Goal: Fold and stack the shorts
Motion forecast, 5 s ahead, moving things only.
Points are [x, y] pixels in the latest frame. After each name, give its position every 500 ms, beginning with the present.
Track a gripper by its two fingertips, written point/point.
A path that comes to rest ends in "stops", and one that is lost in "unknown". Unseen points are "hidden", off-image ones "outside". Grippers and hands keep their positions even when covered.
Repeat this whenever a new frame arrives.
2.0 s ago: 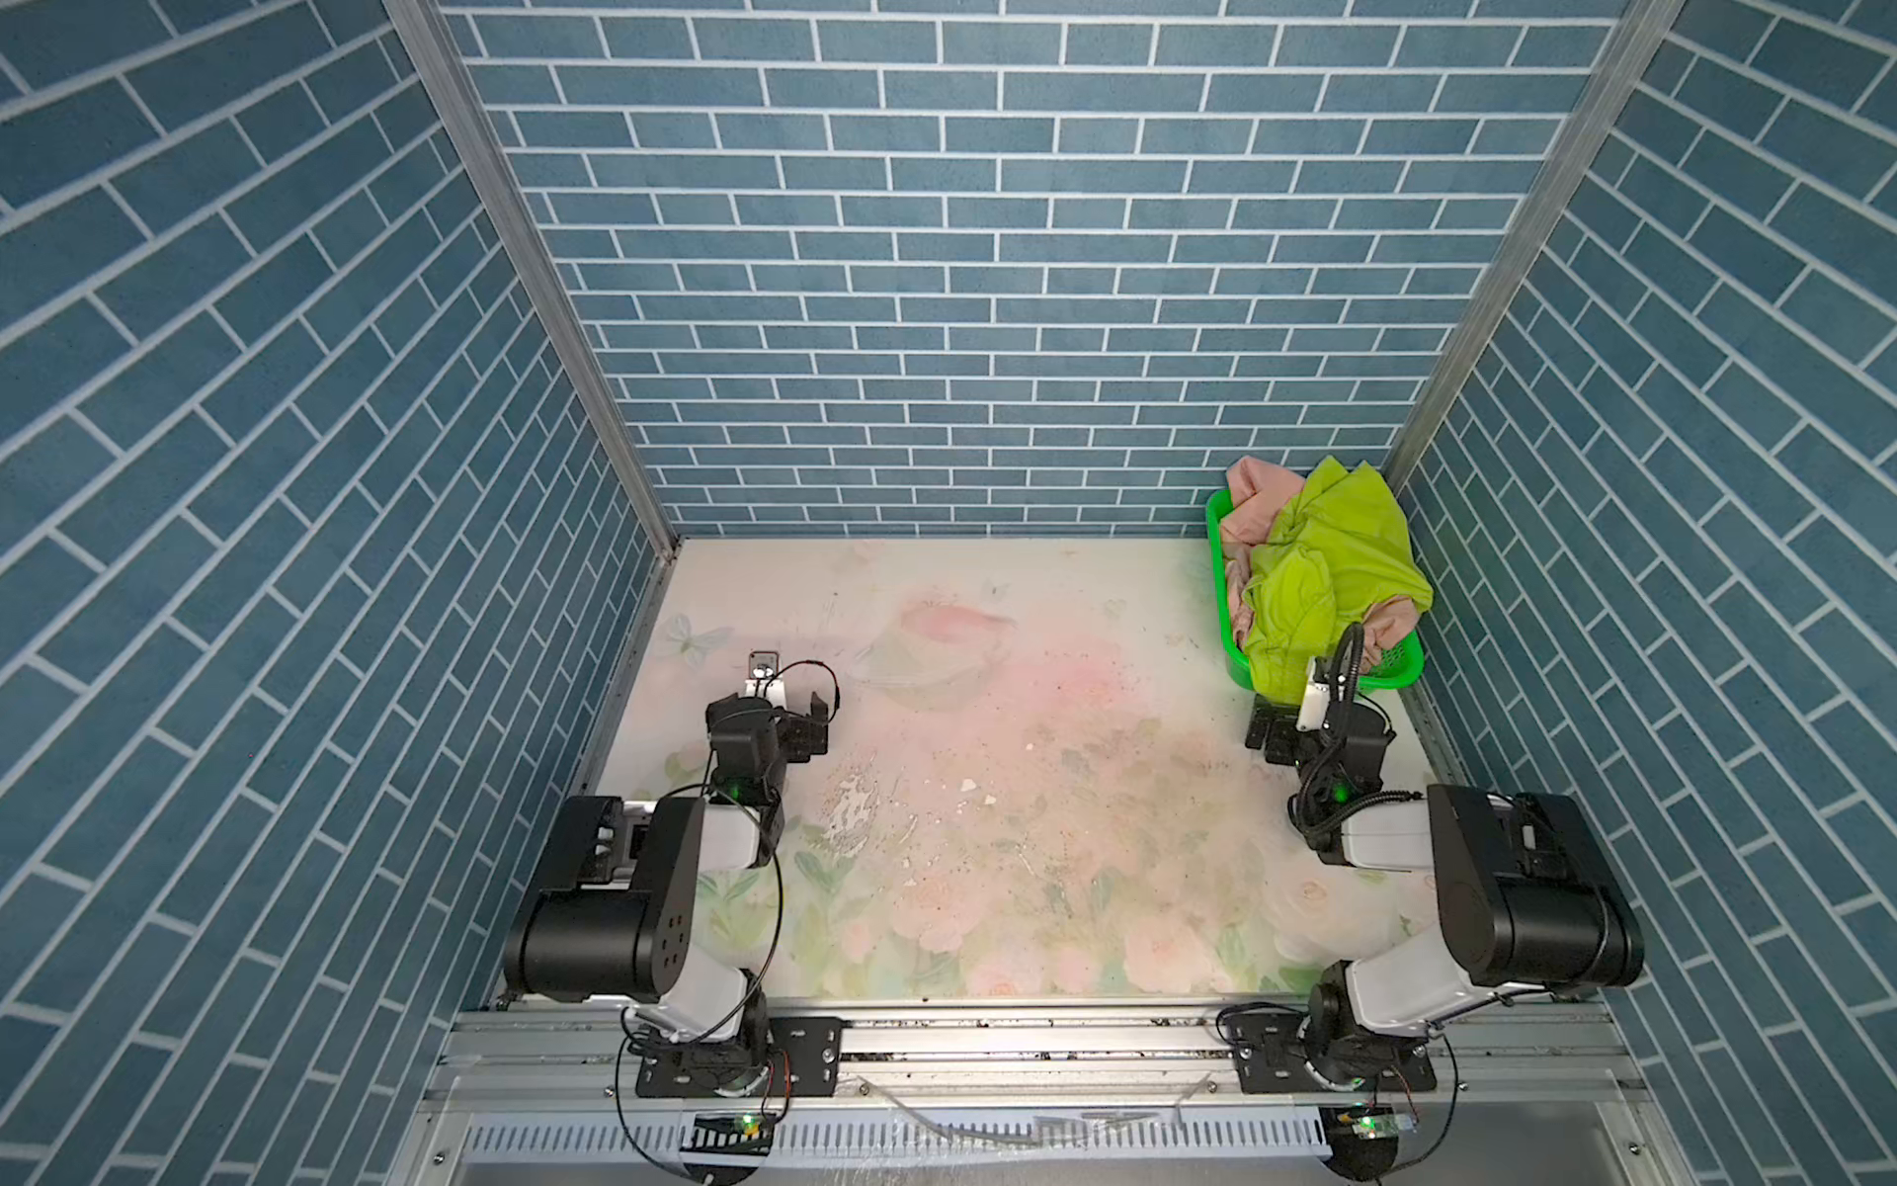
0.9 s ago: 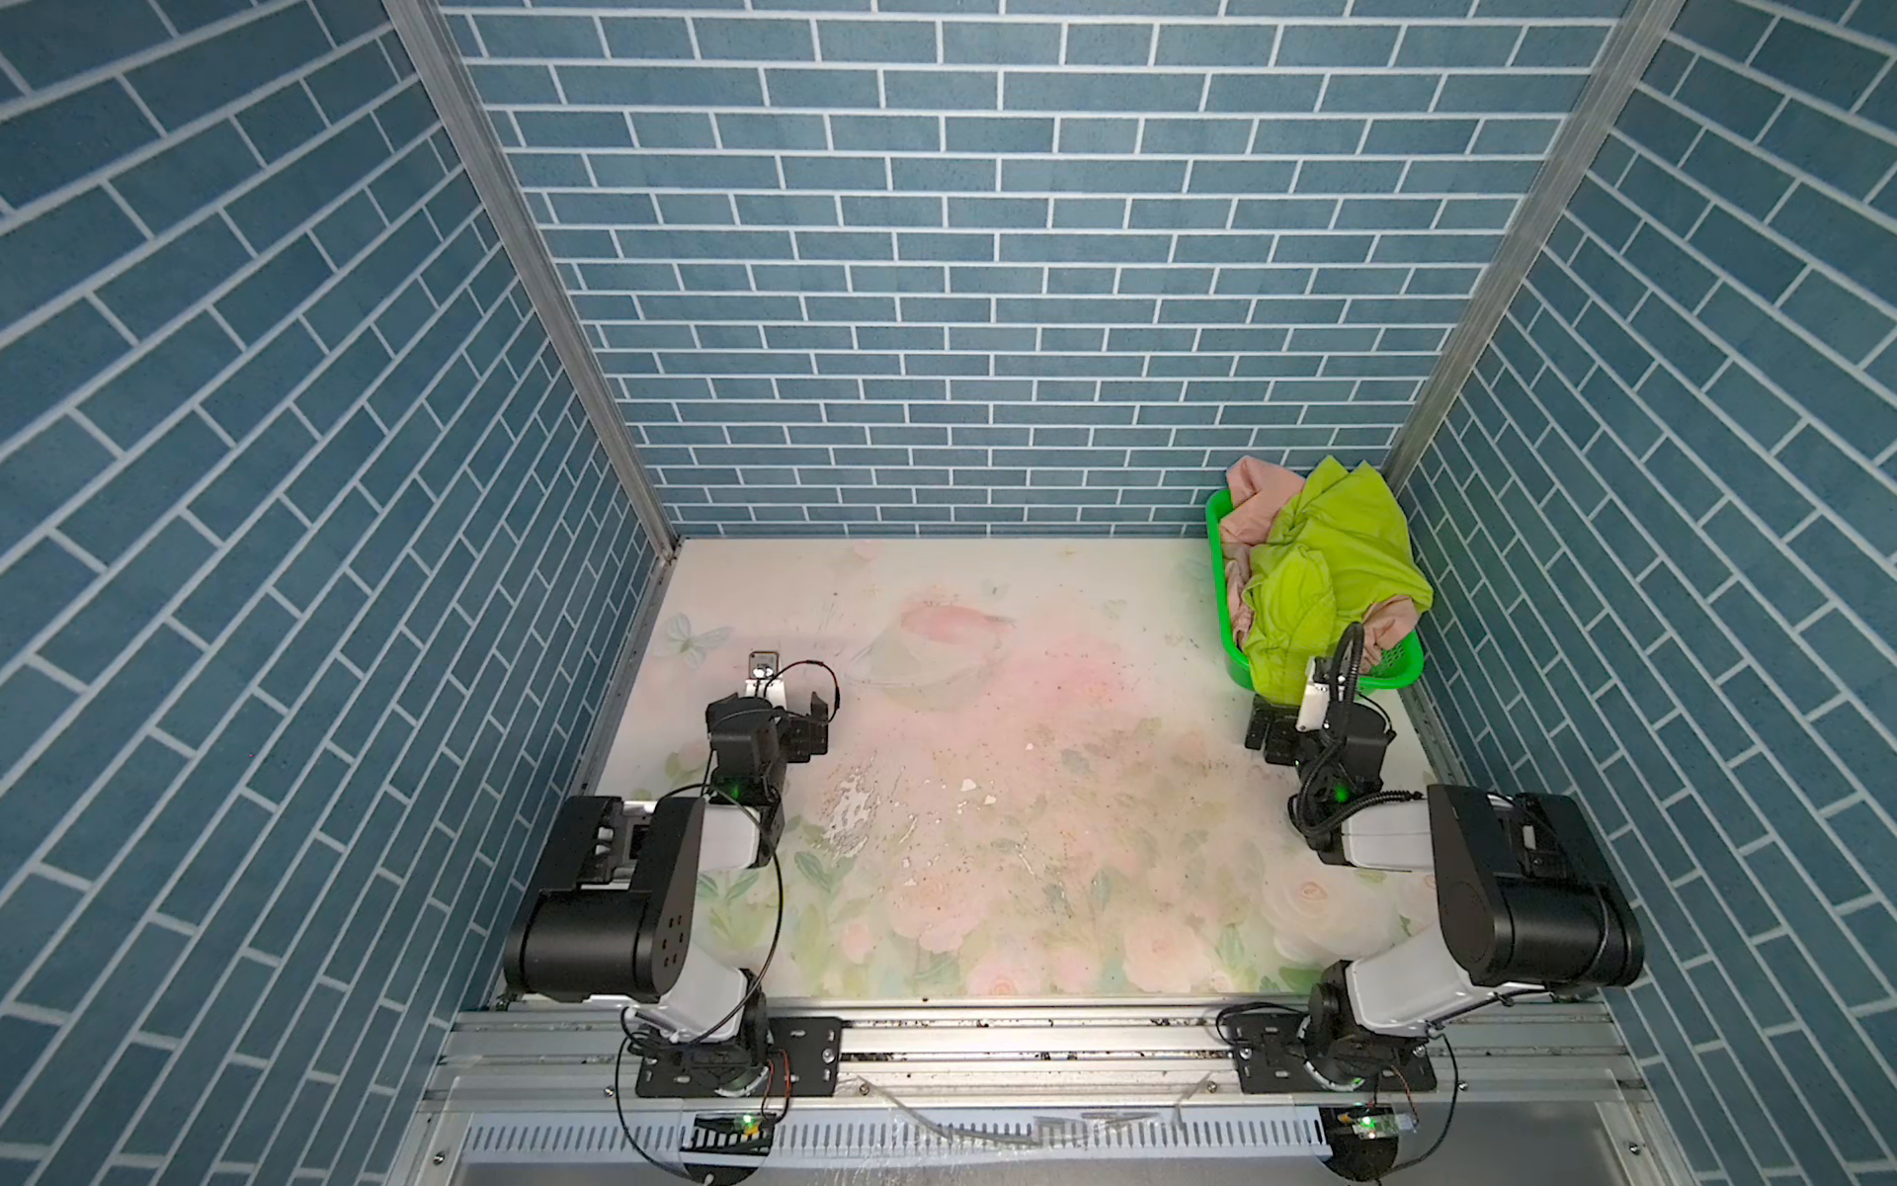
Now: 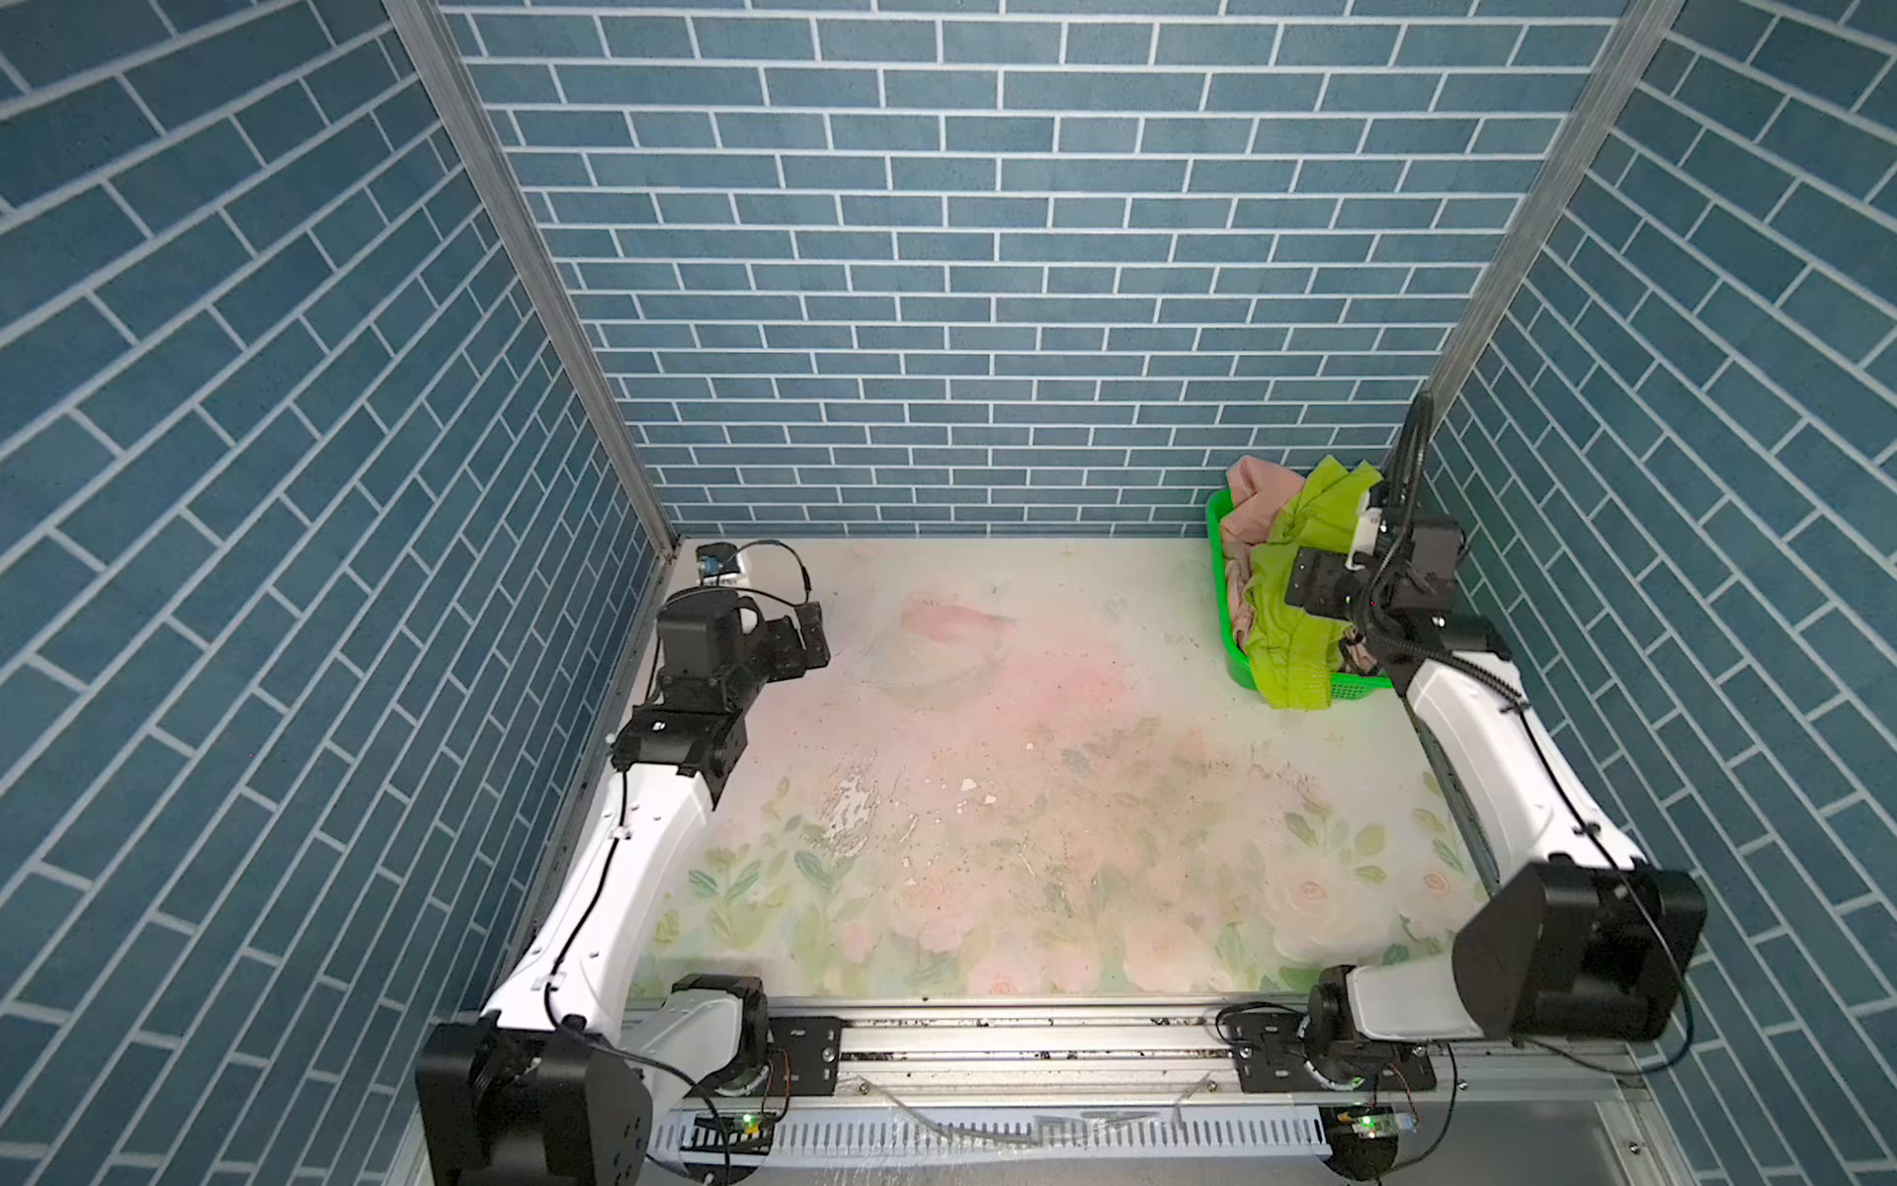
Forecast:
lime green shorts: [1328, 569] [1328, 569] [1319, 572] [1309, 575] [1226, 557] [1147, 612] [1099, 646] [1105, 646] [1106, 646] [1095, 648] [1044, 671]
robot's left gripper: [742, 622]/[819, 609] [785, 669]/[857, 660] [790, 671]/[861, 663] [812, 665]/[883, 664] [820, 657]/[894, 667] [826, 645]/[899, 666] [833, 718]/[903, 710] [823, 687]/[892, 674] [824, 691]/[892, 678] [811, 699]/[880, 686] [766, 692]/[831, 665]
robot's right gripper: [1297, 565]/[1370, 577] [1273, 602]/[1336, 612] [1297, 587]/[1297, 587] [1279, 511]/[1279, 511] [1242, 407]/[1242, 407] [1042, 503]/[1042, 503] [972, 615]/[997, 602] [1030, 747]/[1059, 713] [1006, 739]/[1039, 712] [1011, 686]/[1012, 685] [940, 650]/[942, 648]

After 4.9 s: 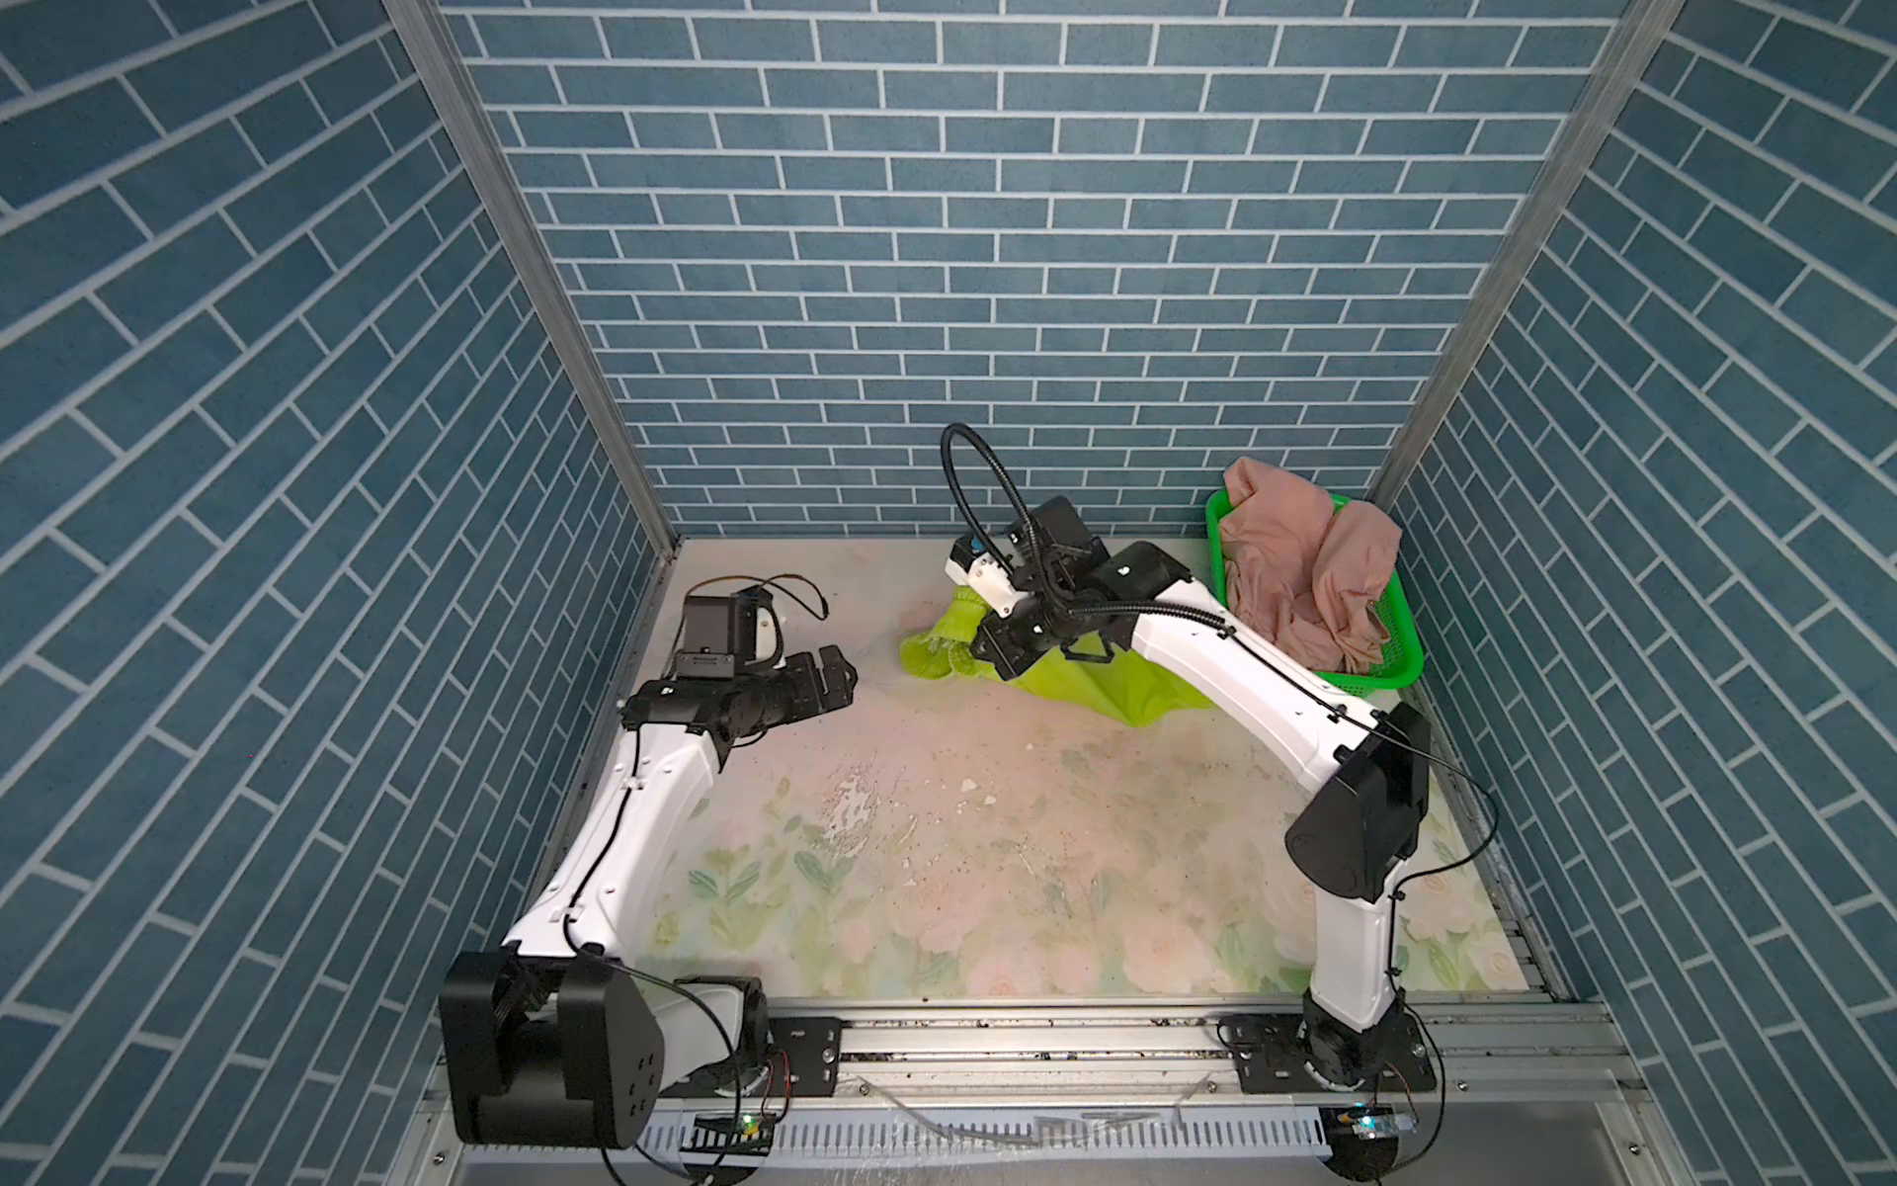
lime green shorts: [1079, 649] [948, 729] [975, 741] [975, 741] [975, 741] [975, 737] [975, 735] [973, 722] [968, 690] [963, 658] [961, 660]
robot's left gripper: [790, 695]/[856, 674] [787, 716]/[844, 686] [828, 718]/[888, 702] [833, 715]/[901, 719] [877, 696]/[907, 706] [884, 677]/[887, 677] [879, 680]/[882, 680] [871, 682]/[874, 682] [867, 682]/[870, 682] [833, 588]/[837, 588] [802, 533]/[806, 535]
robot's right gripper: [971, 653]/[972, 652] [968, 648]/[970, 647] [1035, 680]/[1036, 680] [1038, 690]/[1039, 690] [1036, 689]/[1037, 689] [1042, 660]/[1063, 660] [1023, 738]/[1061, 729] [992, 669]/[1024, 662] [1016, 654]/[1018, 654] [1083, 567]/[1084, 567] [1163, 536]/[1164, 534]

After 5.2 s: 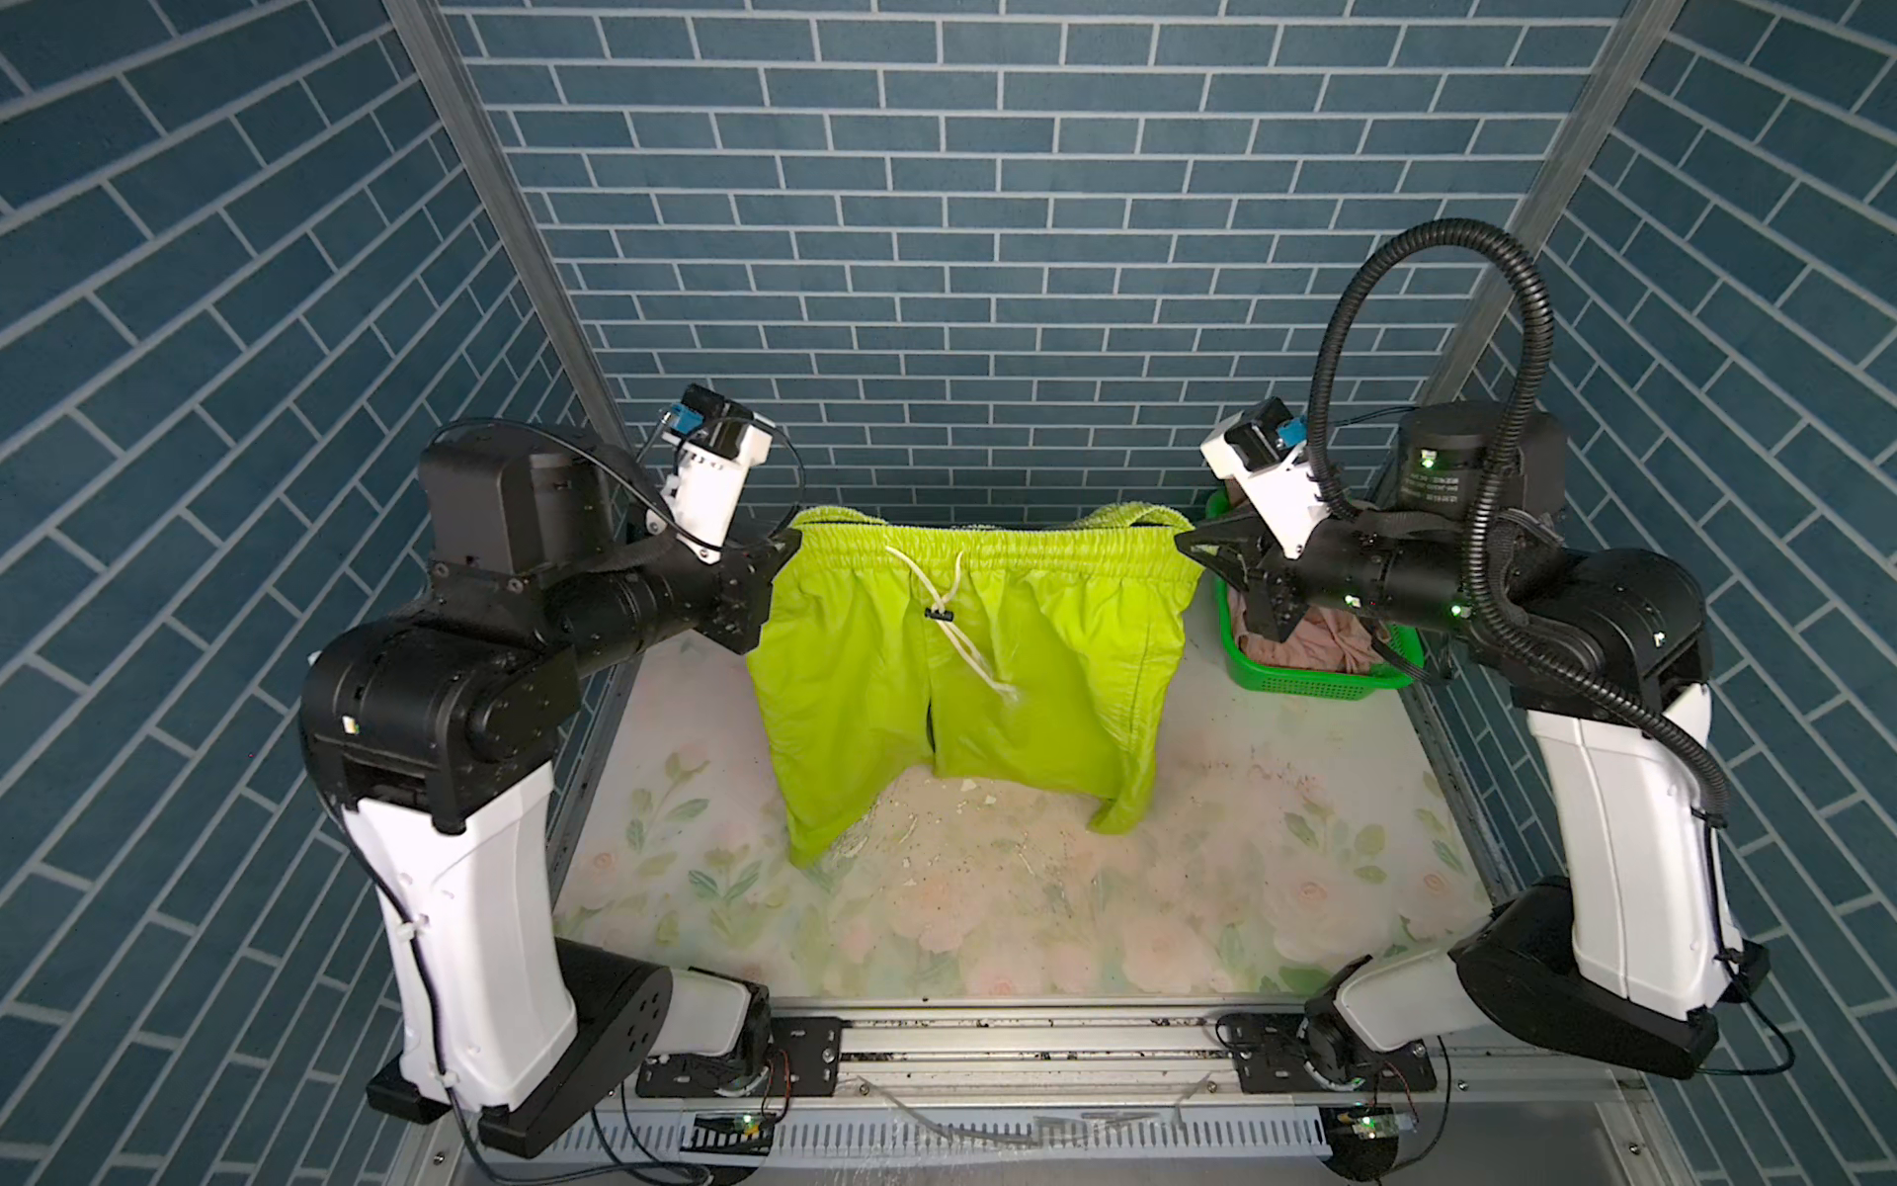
lime green shorts: [960, 661] [948, 688] stops
robot's left gripper: [790, 548]/[794, 550] [757, 567]/[761, 569] [798, 551]/[802, 552] [831, 551]/[834, 552] [732, 567]/[797, 558] [821, 663]/[892, 657] [863, 798]/[936, 803] [924, 825]/[925, 825] [933, 800]/[1000, 830] [922, 787]/[978, 835] [947, 814]/[948, 814]
robot's right gripper: [1181, 536]/[1183, 534] [1167, 543]/[1169, 541] [1139, 546]/[1141, 545] [1054, 547]/[1055, 546] [1046, 540]/[1079, 529] [1106, 754]/[1149, 742] [1131, 789]/[1142, 787] [1112, 687]/[1112, 687] [1102, 652]/[1102, 652] [1111, 674]/[1125, 672] [1118, 691]/[1137, 689]

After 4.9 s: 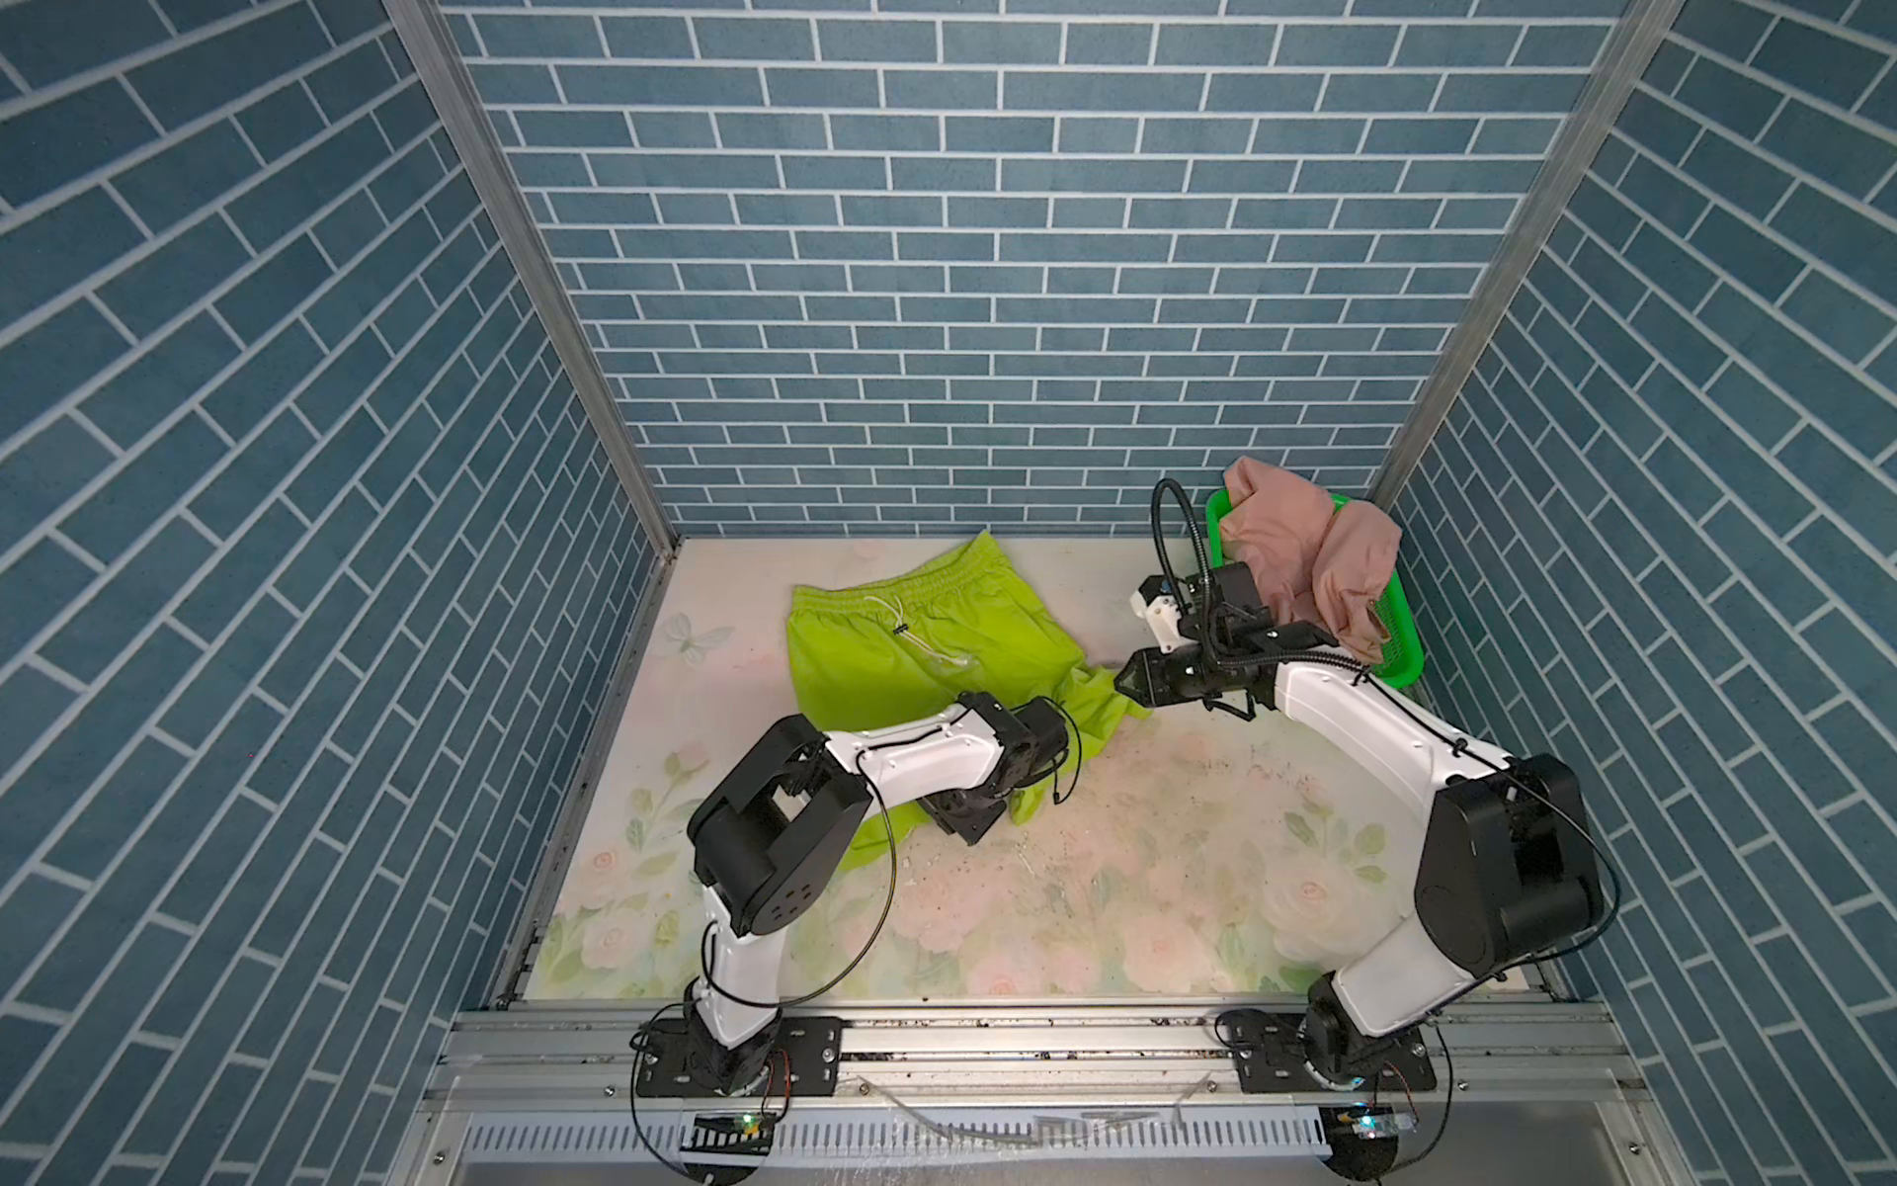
lime green shorts: [937, 691] [948, 694] [945, 712] [945, 714] [945, 717] [948, 729] [951, 732] [932, 730] [906, 735] stops
robot's left gripper: [939, 808]/[944, 813] [990, 788]/[991, 788] [914, 752]/[971, 770] [787, 634]/[857, 632] [772, 633]/[837, 628] [777, 638]/[839, 630] [799, 635]/[838, 630] [776, 656]/[779, 655] [699, 693]/[753, 665] [705, 712]/[765, 677] [710, 724]/[768, 693]
robot's right gripper: [1116, 684]/[1133, 682] [1107, 717]/[1126, 712] [1019, 811]/[1038, 792] [1008, 828]/[1031, 802] [1008, 829]/[1009, 828] [1016, 863]/[1036, 858] [1088, 791]/[1122, 790] [1112, 736]/[1147, 743] [1037, 626]/[1066, 628] [1044, 803]/[1074, 791] [1027, 863]/[1041, 855]

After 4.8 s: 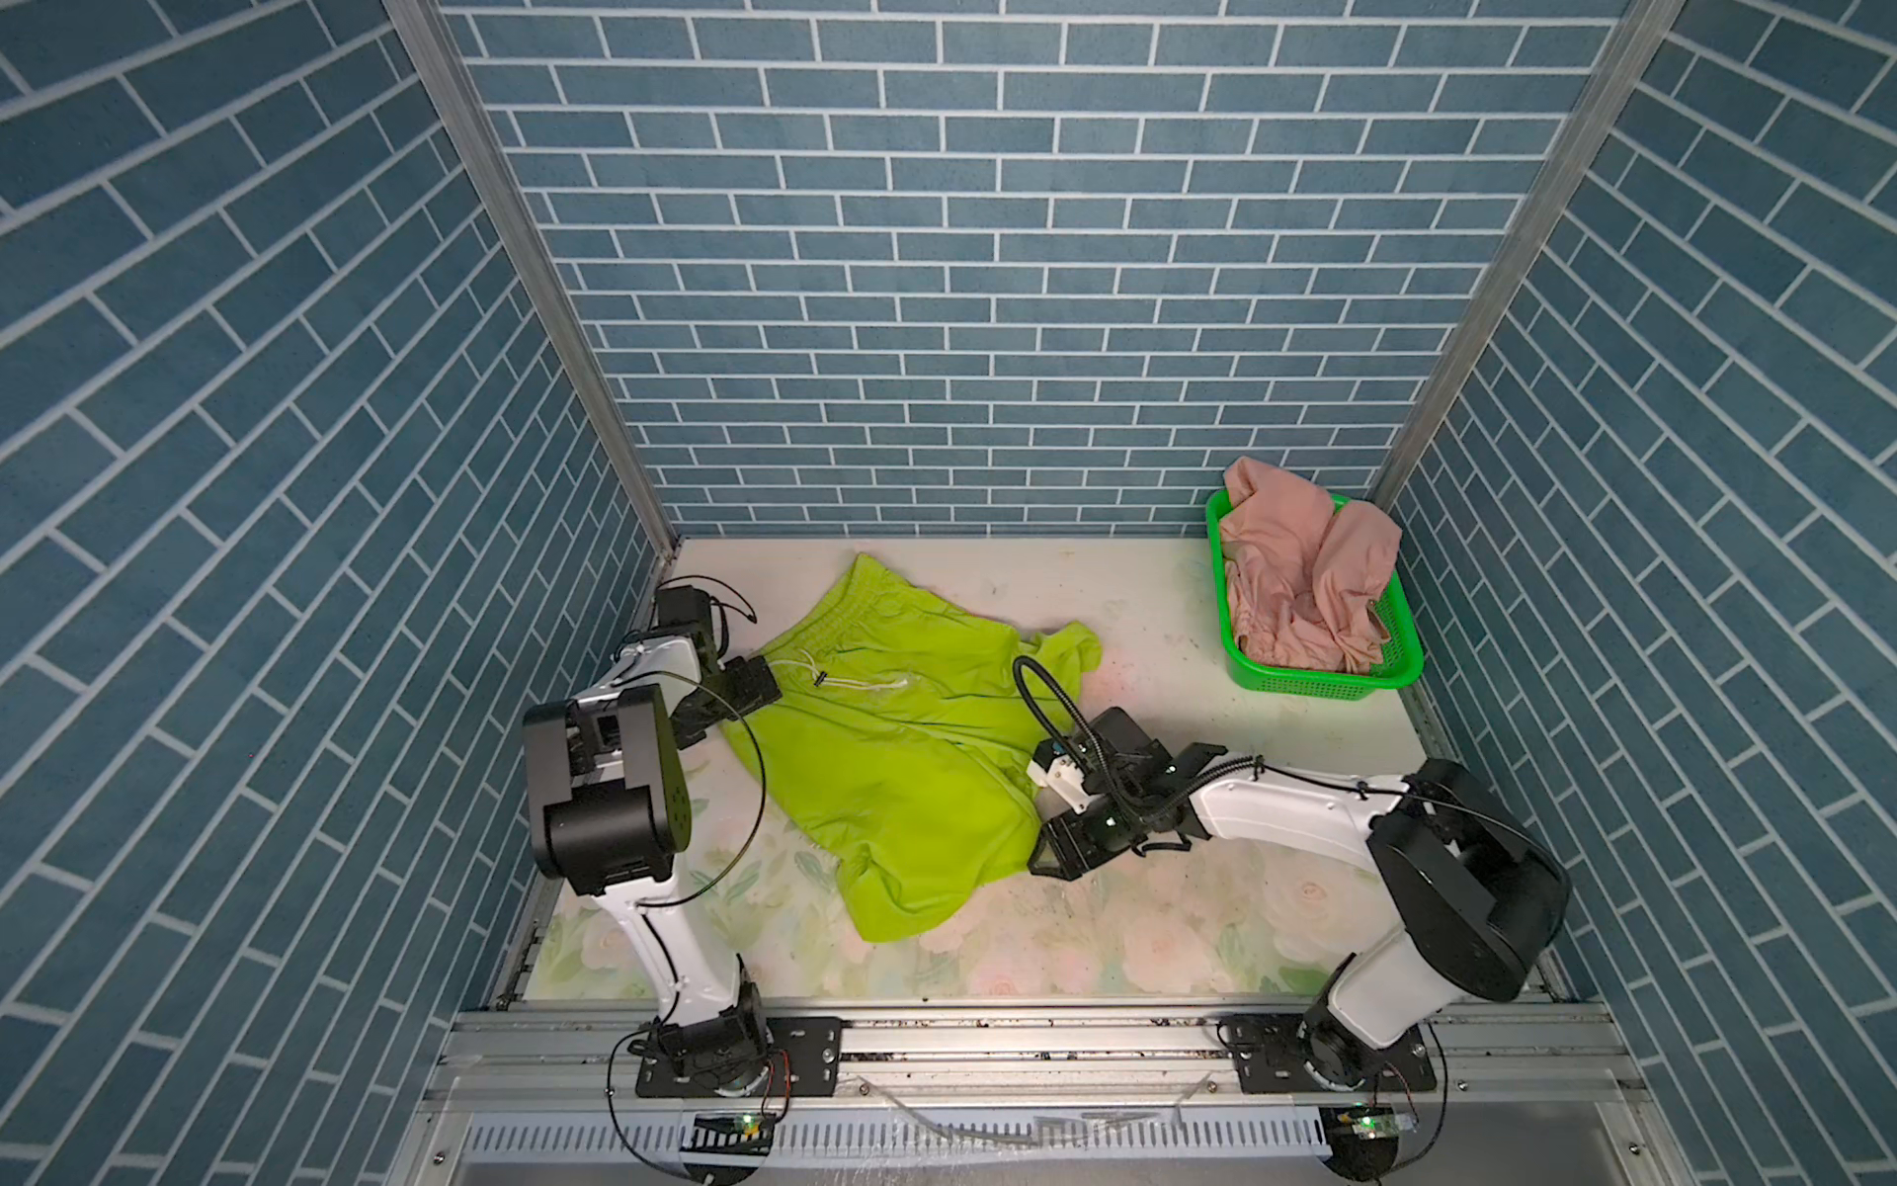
lime green shorts: [904, 735] [916, 729] [925, 726] [932, 722] [934, 720] [939, 716] [947, 710] [937, 729] [931, 741] stops
robot's left gripper: [709, 726]/[769, 692] [735, 711]/[750, 704] [759, 736]/[761, 735] [755, 717]/[756, 715] [756, 701]/[758, 700] [759, 704]/[760, 703] [757, 702]/[758, 701] [748, 703]/[751, 700] [698, 709]/[762, 672] [812, 605]/[874, 598] [826, 625]/[885, 620]
robot's right gripper: [1031, 870]/[1060, 854] [1068, 807]/[1069, 806] [1093, 732]/[1123, 724] [979, 926]/[1004, 885] [970, 912]/[987, 886] [1050, 865]/[1050, 865] [1085, 875]/[1099, 849] [1051, 949]/[1089, 919] [1124, 786]/[1170, 784] [1121, 679]/[1156, 687] [1063, 658]/[1094, 662]

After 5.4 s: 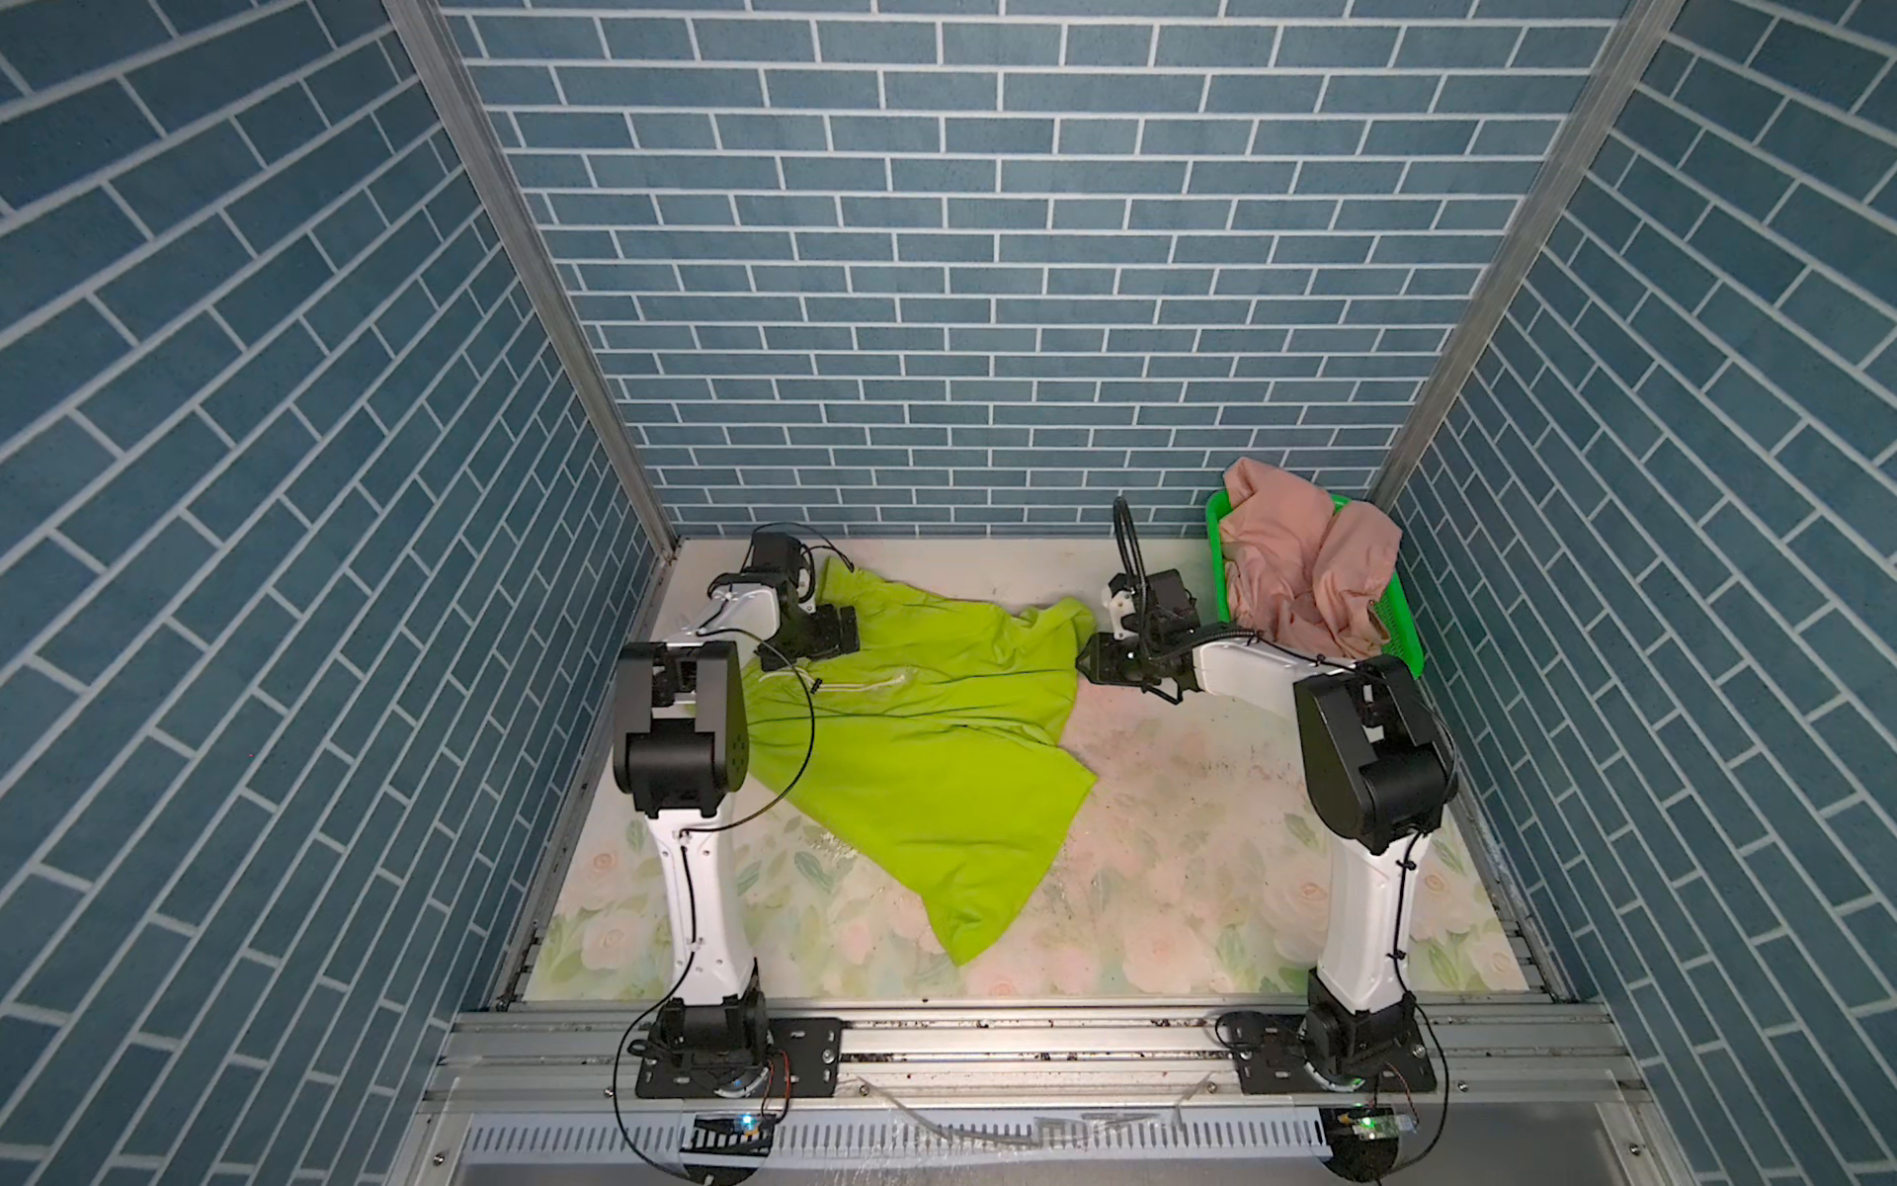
robot's left gripper: [798, 652]/[856, 638] [793, 652]/[850, 637] [793, 652]/[851, 637] [790, 654]/[849, 638] [788, 658]/[846, 642] [787, 659]/[845, 643] [766, 649]/[828, 631] [809, 707]/[873, 688] [786, 694]/[853, 673] [785, 707]/[853, 686] [780, 713]/[848, 692]
robot's right gripper: [1075, 663]/[1095, 664] [1040, 656]/[1063, 657] [1051, 636]/[1056, 636] [1044, 635]/[1044, 635] [1052, 592]/[1077, 583] [1113, 634]/[1149, 633] [1096, 649]/[1129, 651] [1100, 619]/[1127, 621] [1092, 672]/[1128, 670] [1068, 801]/[1108, 788] [1076, 777]/[1085, 774]

